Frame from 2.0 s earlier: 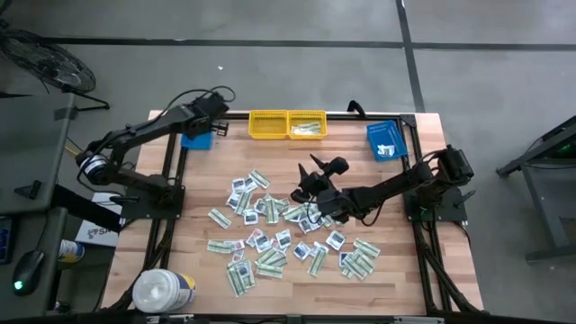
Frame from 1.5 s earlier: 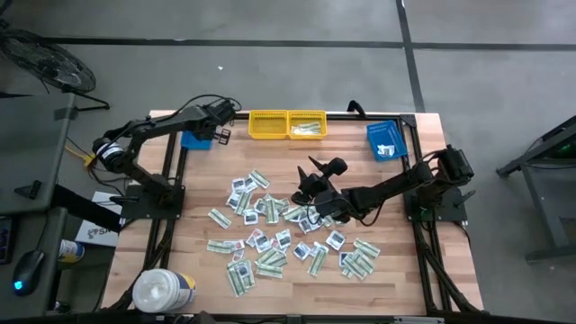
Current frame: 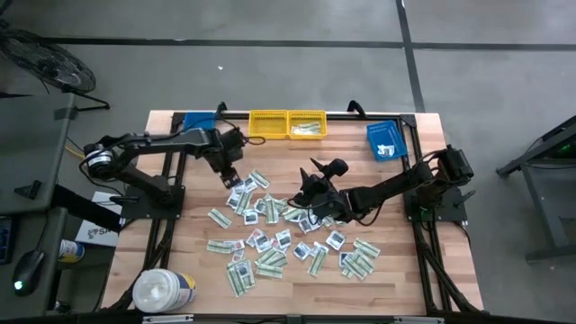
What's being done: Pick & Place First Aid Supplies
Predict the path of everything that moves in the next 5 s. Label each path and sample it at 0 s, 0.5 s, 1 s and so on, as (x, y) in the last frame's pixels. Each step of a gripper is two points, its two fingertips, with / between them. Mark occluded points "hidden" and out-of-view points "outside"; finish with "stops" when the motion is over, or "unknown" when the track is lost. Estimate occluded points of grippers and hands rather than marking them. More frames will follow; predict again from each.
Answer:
small square wipe packet: (239, 185) (239, 185) (239, 185) (239, 185) (239, 188) (239, 188) (241, 182) (252, 172) (269, 164) (274, 162) (276, 161)
robot's left gripper: (229, 172)/(232, 178) (230, 176)/(234, 182) (233, 179)/(237, 184) (234, 181)/(238, 186) (234, 184)/(237, 187) (233, 185)/(233, 185) (235, 175)/(235, 175) (252, 165)/(252, 165) (264, 157)/(264, 157) (270, 155)/(270, 155) (270, 156)/(270, 156)
robot's right gripper: (301, 168)/(310, 160) (300, 170)/(309, 161) (300, 170)/(309, 161) (299, 170)/(308, 161) (299, 171)/(308, 161) (299, 171)/(308, 161) (299, 170)/(308, 161) (287, 178)/(294, 167) (278, 176)/(283, 165) (277, 169)/(283, 159) (280, 164)/(280, 163)

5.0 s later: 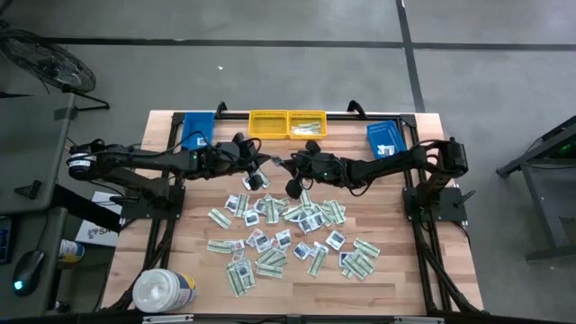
small square wipe packet: (276, 161) (278, 160) (313, 129) (350, 139) (386, 148) (386, 148) (386, 148) hidden hidden (386, 148) (386, 148)
robot's left gripper: (270, 156)/(270, 156) (268, 151)/(271, 159) (261, 143)/(267, 153) (261, 144)/(266, 153) (261, 145)/(266, 154) (260, 145)/(266, 154) (258, 148)/(263, 157) (248, 156)/(254, 163) (243, 167)/(249, 172) (241, 171)/(246, 176) (241, 178)/(247, 182)
robot's right gripper: (280, 164)/(280, 163) (282, 162)/(282, 162) (339, 134)/(339, 134) (376, 132)/(376, 132) (379, 139)/(379, 139) (377, 139)/(381, 137) (367, 135)/(373, 132) (348, 145)/(353, 141) (339, 157)/(343, 152) (338, 160)/(342, 155) (337, 162)/(341, 157)

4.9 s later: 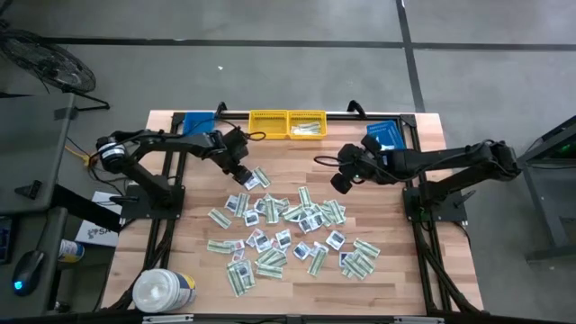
small square wipe packet: (250, 181) (250, 181) (251, 181) (255, 183) (255, 182) (252, 182) (258, 176) (273, 166) (287, 159) (284, 154) (284, 152)
robot's left gripper: (241, 177)/(246, 181) (242, 178)/(248, 182) (242, 183)/(247, 186) (244, 187)/(248, 190) (245, 187)/(245, 187) (245, 184)/(245, 184) (248, 176)/(248, 176) (271, 162)/(271, 162) (281, 157)/(281, 157) (279, 153)/(279, 153) (278, 151)/(278, 151)
robot's right gripper: (337, 161)/(341, 156) (337, 164)/(341, 158) (337, 164)/(341, 158) (337, 165)/(340, 160) (337, 165)/(341, 160) (338, 166)/(342, 160) (318, 174)/(321, 168) (319, 175)/(321, 169) (311, 170)/(313, 165) (287, 163)/(290, 157) (289, 159)/(293, 154)

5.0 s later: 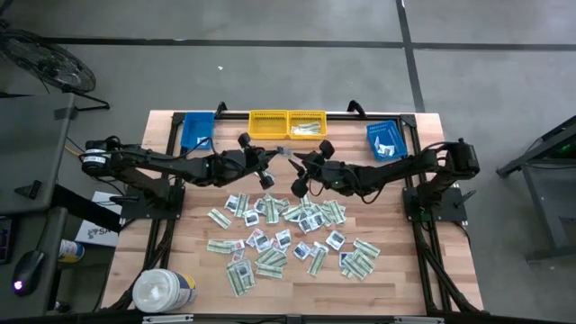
small square wipe packet: (284, 152) (284, 152) (285, 152) (285, 153) hidden hidden hidden hidden (382, 140) stops
robot's left gripper: (278, 151)/(278, 151) (279, 152)/(279, 152) (279, 154)/(279, 154) (274, 146)/(278, 154) (263, 146)/(270, 156) (263, 147)/(269, 157) (263, 147)/(269, 157) (260, 150)/(266, 159) (251, 149)/(258, 156) (249, 162)/(255, 166) (251, 166)/(257, 169)
robot's right gripper: (289, 159)/(293, 154) (285, 155)/(288, 150) (283, 156)/(284, 156) (287, 153)/(287, 153) (333, 135)/(333, 135) (374, 131)/(374, 131) (383, 139)/(383, 139) (380, 140)/(386, 137) (355, 140)/(364, 134) (327, 151)/(333, 143) (325, 158)/(331, 149)

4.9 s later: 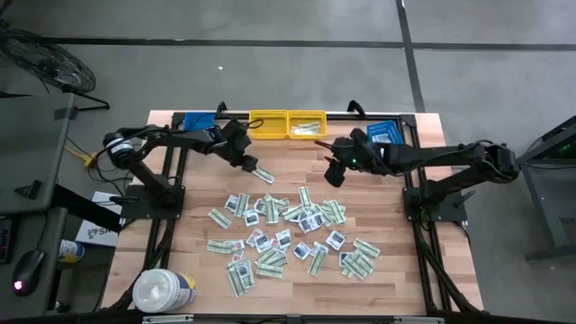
green and white wrapped bandage: (263, 175) (263, 175) (264, 175) (265, 176) (266, 176) (267, 176) (279, 171) (291, 168) (297, 166) (299, 164) (300, 162)
robot's left gripper: (250, 166)/(257, 169) (251, 168)/(257, 171) (254, 175)/(260, 177) (254, 175)/(258, 176) (255, 175)/(255, 175) (258, 173)/(258, 173) (272, 166)/(272, 166) (284, 161)/(284, 161) (288, 159)/(288, 159) stops
robot's right gripper: (325, 157)/(331, 148) (324, 160)/(330, 151) (324, 161)/(330, 152) (324, 162)/(330, 152) (325, 162)/(331, 153) (325, 163)/(331, 153) (310, 168)/(314, 159) (300, 170)/(304, 161) (299, 172)/(303, 162) (302, 168)/(303, 165) (304, 165)/(304, 164)

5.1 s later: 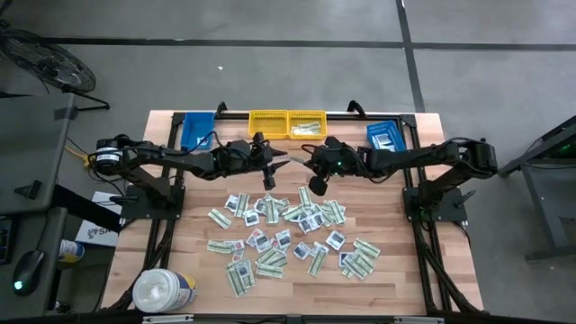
green and white wrapped bandage: (300, 161) (305, 144) (311, 127) stops
robot's left gripper: (287, 152)/(289, 160) (278, 155)/(283, 167) (279, 158)/(283, 170) (279, 158)/(283, 170) (273, 160)/(278, 171) (268, 180)/(271, 191) (268, 186)/(268, 195) (267, 191)/(268, 199) stops
robot's right gripper: (304, 163)/(304, 163) (315, 142)/(315, 142) (314, 129)/(314, 129) (312, 125)/(312, 125) (314, 127)/(316, 122) (310, 147)/(312, 140) (308, 175)/(309, 167) (307, 186)/(308, 178) stops

